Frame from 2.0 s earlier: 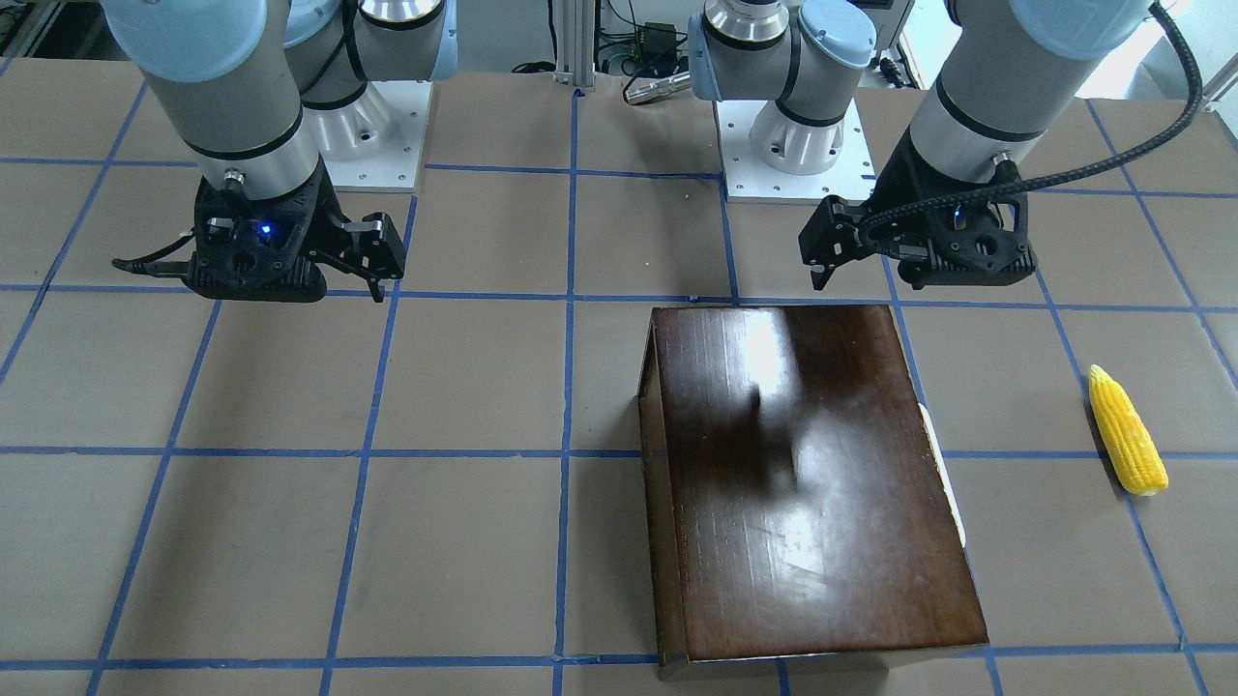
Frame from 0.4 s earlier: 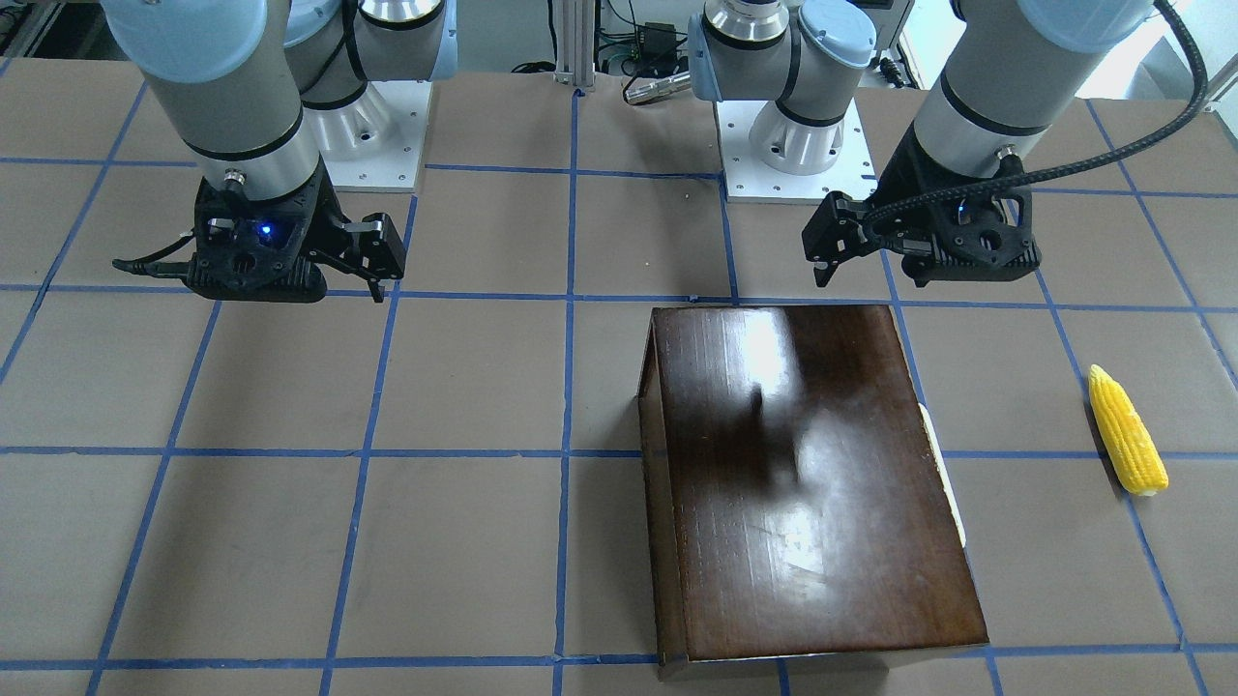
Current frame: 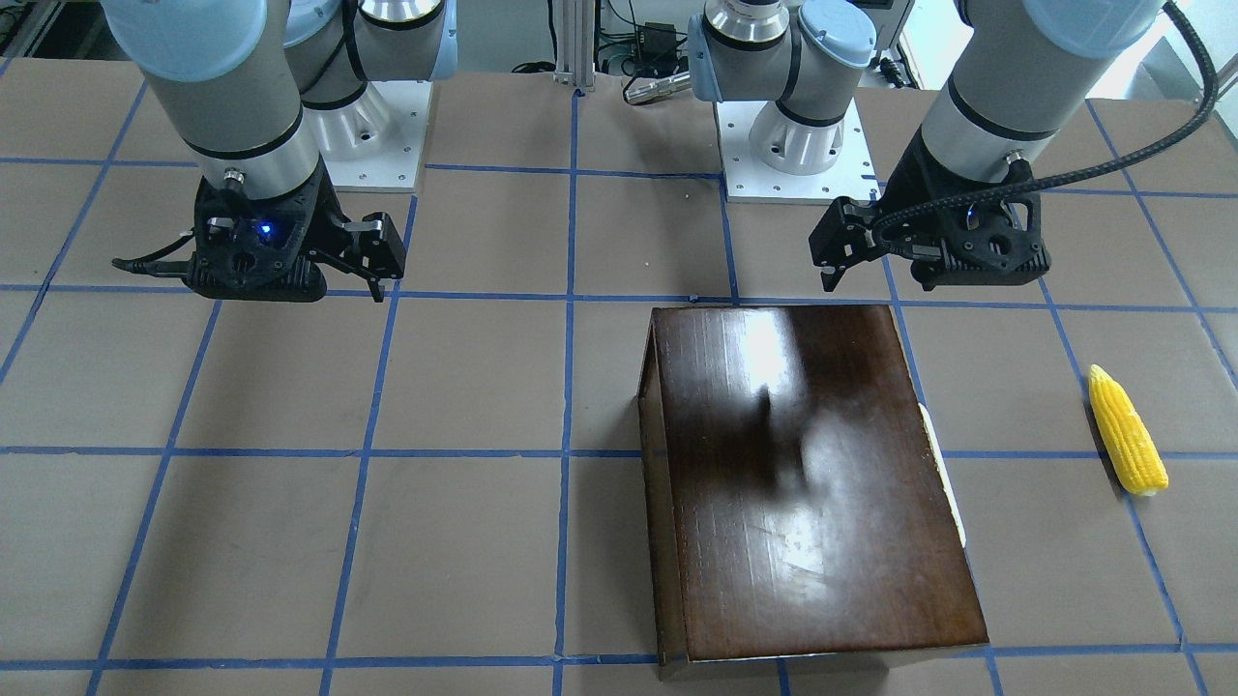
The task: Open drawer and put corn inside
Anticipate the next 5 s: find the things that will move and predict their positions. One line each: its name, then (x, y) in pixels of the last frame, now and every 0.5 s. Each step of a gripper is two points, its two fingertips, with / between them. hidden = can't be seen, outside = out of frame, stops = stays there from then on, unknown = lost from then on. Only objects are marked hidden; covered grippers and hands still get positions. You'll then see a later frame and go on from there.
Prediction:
robot's left gripper: (917, 286)/(828, 286) (996, 294)/(907, 300) (1112, 321)/(1027, 326) (1107, 384)/(1030, 380) (1058, 441)/(992, 436) (1013, 468)/(952, 458) (992, 477)/(932, 462) (982, 482)/(924, 467) (971, 487)/(916, 472) (971, 491)/(916, 477) (978, 495)/(923, 480)

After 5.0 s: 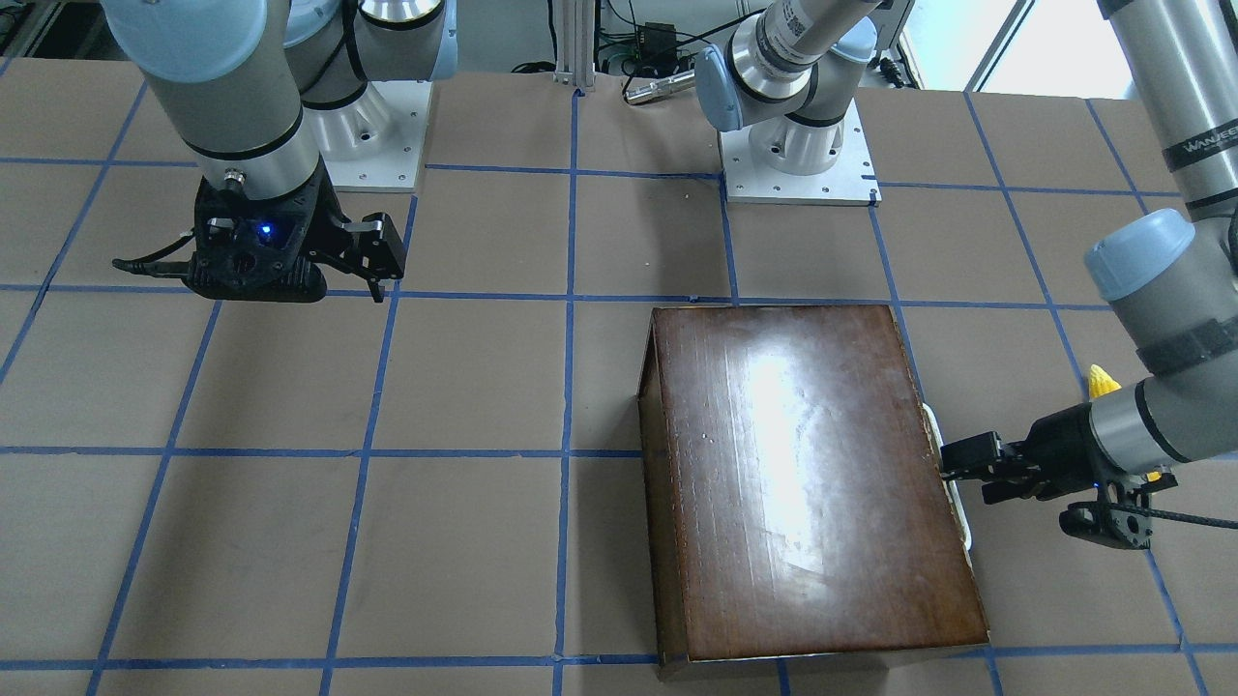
wooden drawer with white handle: (839, 479) (852, 479) (865, 479) (884, 479) (898, 479) (909, 479) (918, 479) (934, 479) (952, 479) (965, 479) (978, 478)
dark brown wooden cabinet: (801, 485) (801, 485) (801, 485) (801, 485) (801, 485) (801, 485) (801, 485) (811, 486) (821, 487) stops
robot's left gripper: (978, 495)/(924, 480) (996, 499)/(941, 482) (1011, 501)/(955, 483) (1031, 498)/(976, 481) (1044, 499)/(988, 480) (1063, 505)/(1004, 483) (1069, 505)/(1011, 482) (1088, 506)/(1029, 483) (1101, 505)/(1042, 481) (1115, 504)/(1054, 479) (1132, 499)/(1069, 473)

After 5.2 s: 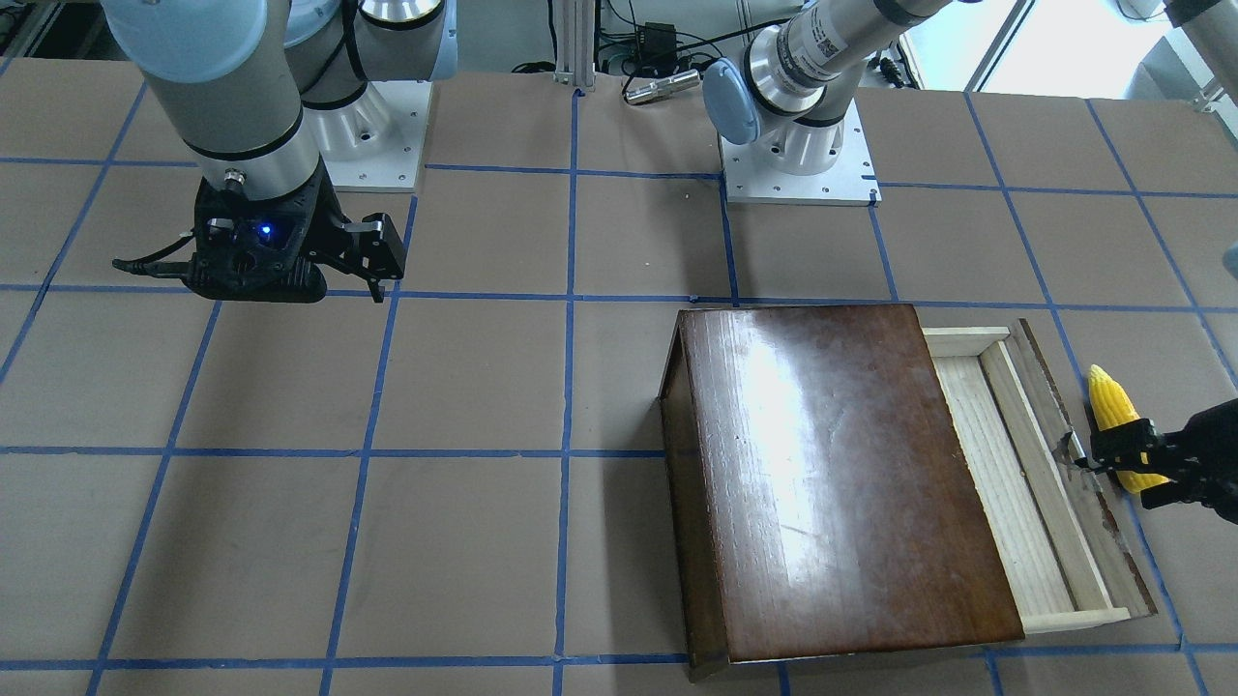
yellow corn cob: (1128, 431) (1128, 431) (1128, 431) (1128, 431) (1146, 433) (1166, 435) (1186, 437) (1155, 439) (1115, 440) (1074, 442) (1031, 451)
robot's left gripper: (1138, 500)/(1074, 473) (1180, 484)/(1111, 459) (1227, 448)/(1161, 437) (1188, 441)/(1128, 442) (1158, 445)/(1102, 447) (1134, 451)/(1109, 452) (1185, 458)/(1166, 458) (1230, 443)/(1208, 441) (1189, 436)/(1166, 435) (1092, 461)/(1072, 463) (1033, 474)/(1015, 476)

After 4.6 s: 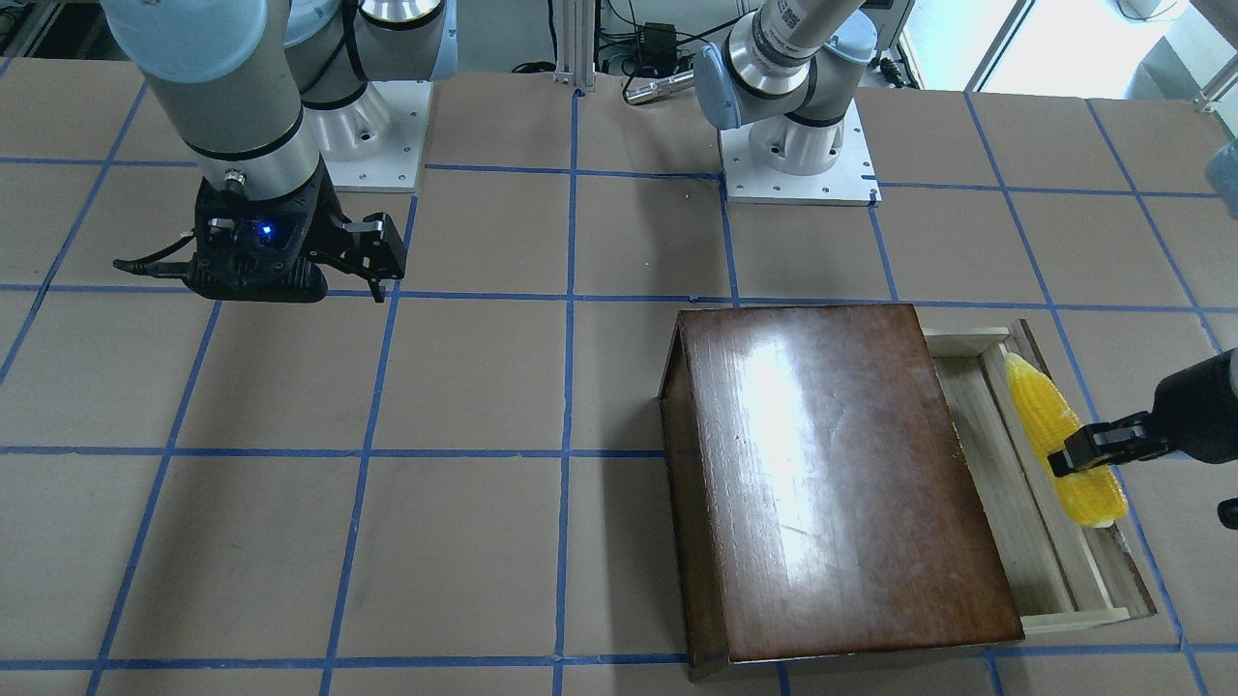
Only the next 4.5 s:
yellow corn cob: (1064, 443) (1021, 453) (1006, 457) (995, 461) (985, 464) stops
robot's left gripper: (1071, 465)/(1053, 467) (1025, 475)/(1008, 477) (997, 477)/(979, 479) (1030, 469)/(969, 474) (1087, 437)/(1015, 441) (1067, 382)/(974, 382) (970, 345)/(872, 345) (910, 321)/(816, 317) (875, 303)/(785, 298) (873, 291)/(784, 287)

